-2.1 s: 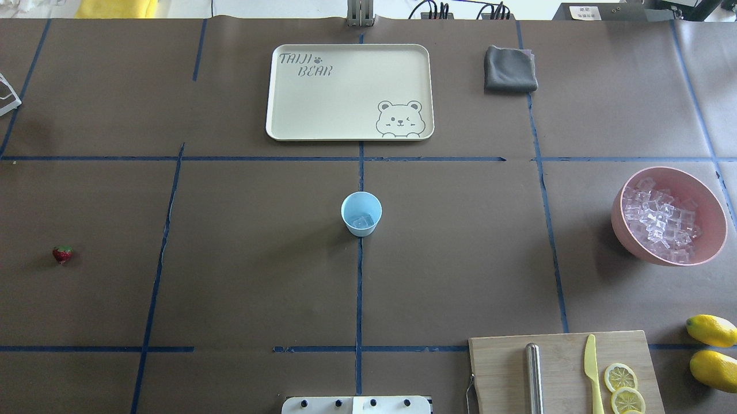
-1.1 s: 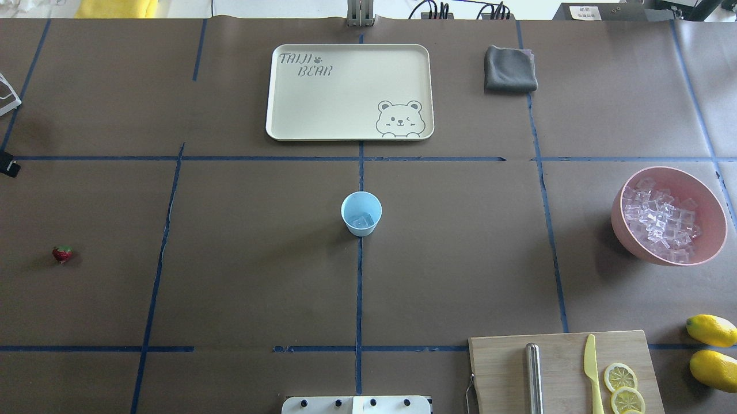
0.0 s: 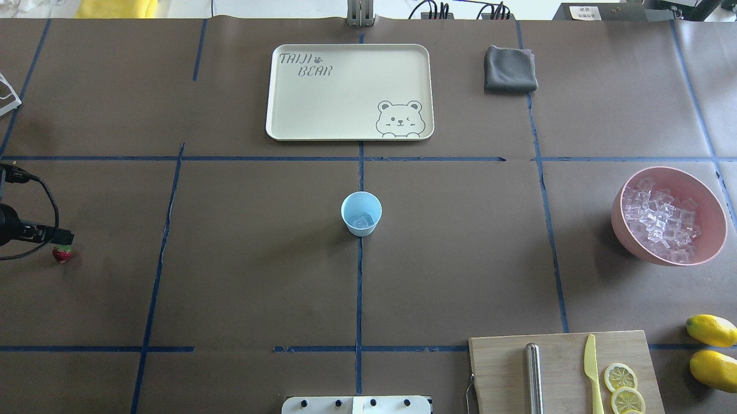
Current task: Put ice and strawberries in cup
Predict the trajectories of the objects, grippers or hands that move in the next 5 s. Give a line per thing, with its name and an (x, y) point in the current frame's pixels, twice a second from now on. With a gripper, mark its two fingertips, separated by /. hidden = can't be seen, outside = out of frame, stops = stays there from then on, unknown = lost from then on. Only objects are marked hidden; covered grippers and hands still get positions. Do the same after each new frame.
red strawberry: (62, 254) (62, 254) (62, 254) (62, 254) hidden hidden (61, 237) (101, 230) (164, 220) (208, 213) (266, 205)
robot's left gripper: (38, 241)/(79, 248) (44, 250)/(85, 258) (46, 252)/(85, 259) (56, 255)/(83, 260) (66, 257)/(80, 260) (74, 250)/(87, 253) (67, 239)/(81, 241) (84, 220)/(101, 222) (155, 205)/(174, 208) (238, 220)/(256, 222) (308, 203)/(325, 204)

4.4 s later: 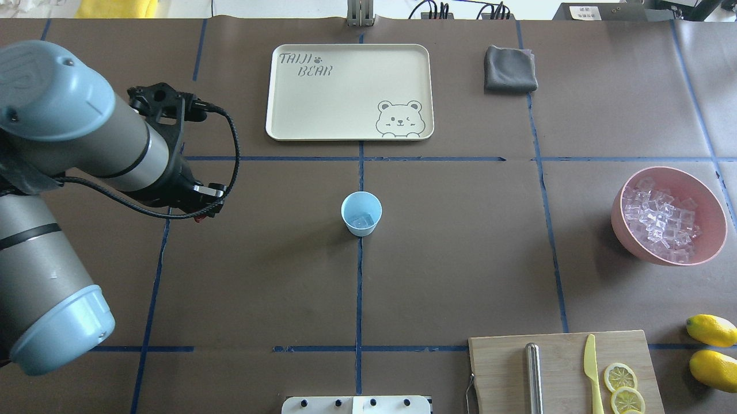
red strawberry: (199, 214) (257, 206) (315, 199) (359, 193) (362, 207) (363, 213) stops
robot's left gripper: (227, 220)/(245, 222) (298, 206)/(315, 207) (346, 195)/(362, 195) (352, 199)/(368, 199) (349, 202)/(374, 202) (339, 201)/(385, 201) (291, 193)/(336, 199) (155, 149)/(200, 162) (21, 120)/(65, 140) outside outside

